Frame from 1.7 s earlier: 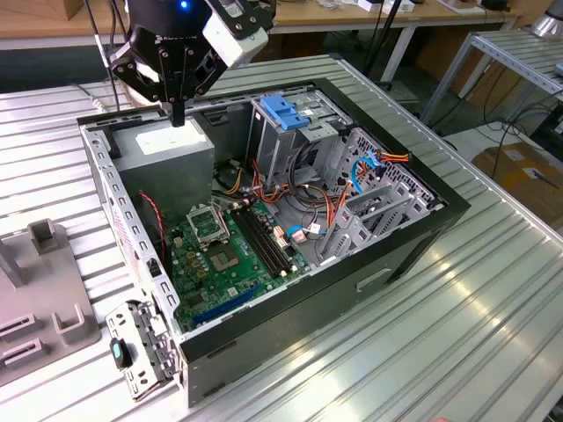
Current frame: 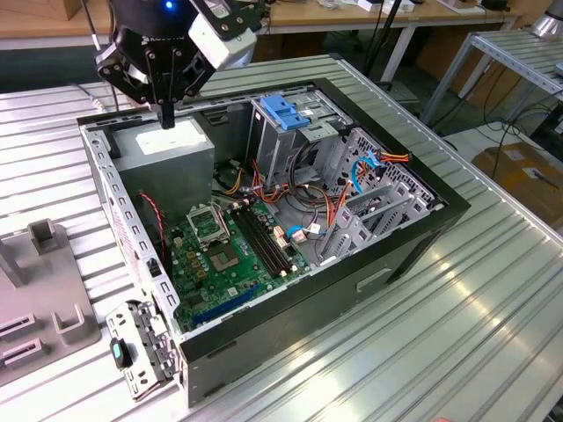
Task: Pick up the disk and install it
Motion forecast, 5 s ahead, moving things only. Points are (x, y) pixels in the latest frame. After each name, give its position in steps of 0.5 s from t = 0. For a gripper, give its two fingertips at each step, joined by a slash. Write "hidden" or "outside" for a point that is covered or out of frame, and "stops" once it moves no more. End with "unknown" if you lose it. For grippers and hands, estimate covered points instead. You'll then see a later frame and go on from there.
gripper: (169, 127)/(169, 127) (167, 127)/(166, 127) (167, 127)/(166, 127) (166, 127)/(166, 127) (162, 128)/(162, 128) (156, 129)/(156, 129) (151, 130)/(151, 130) (146, 131)/(146, 131) (139, 132)/(139, 132) (133, 133)/(132, 133) (129, 134)/(128, 134)

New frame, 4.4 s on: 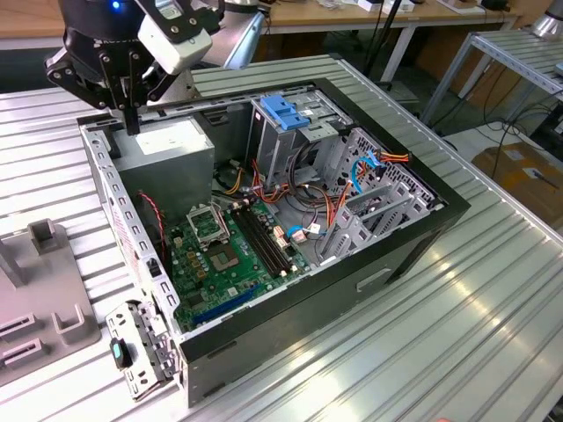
gripper: (134, 133)/(134, 133) (129, 134)/(129, 134) (129, 134)/(128, 134) (127, 134)/(126, 134) (121, 135)/(120, 135) (110, 138)/(110, 138) (94, 141)/(93, 141) (78, 144)/(77, 145) (64, 147)/(63, 148) stops

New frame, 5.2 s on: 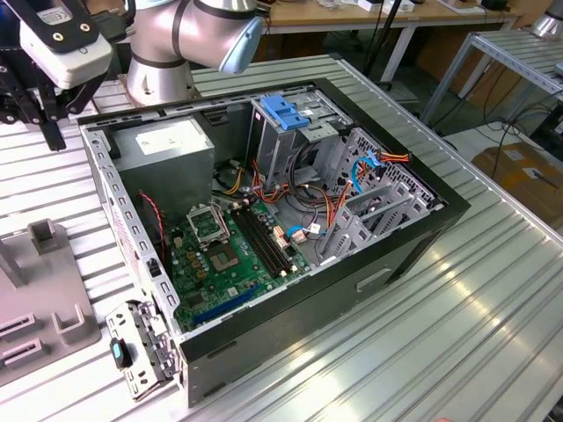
gripper: (59, 149)/(58, 149) (48, 151)/(48, 151) (39, 153)/(38, 153) (38, 153)/(37, 153) (38, 153)/(37, 153) (33, 154)/(32, 154) (30, 155)/(29, 155) (29, 155)/(28, 155) (29, 155)/(28, 155) (23, 156)/(22, 156) (11, 159)/(10, 159)

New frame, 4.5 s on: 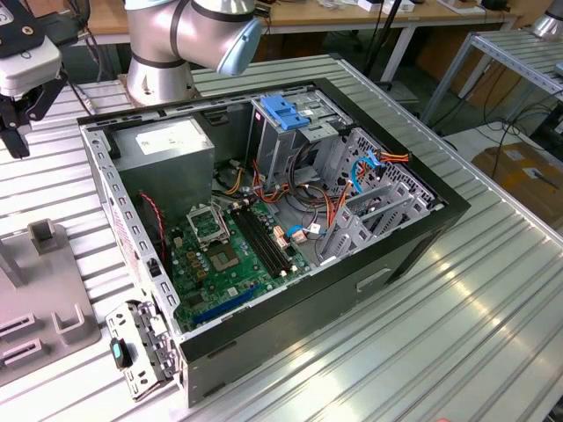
gripper: (23, 156)/(22, 156) (11, 159)/(10, 159) outside outside outside outside outside outside outside outside outside

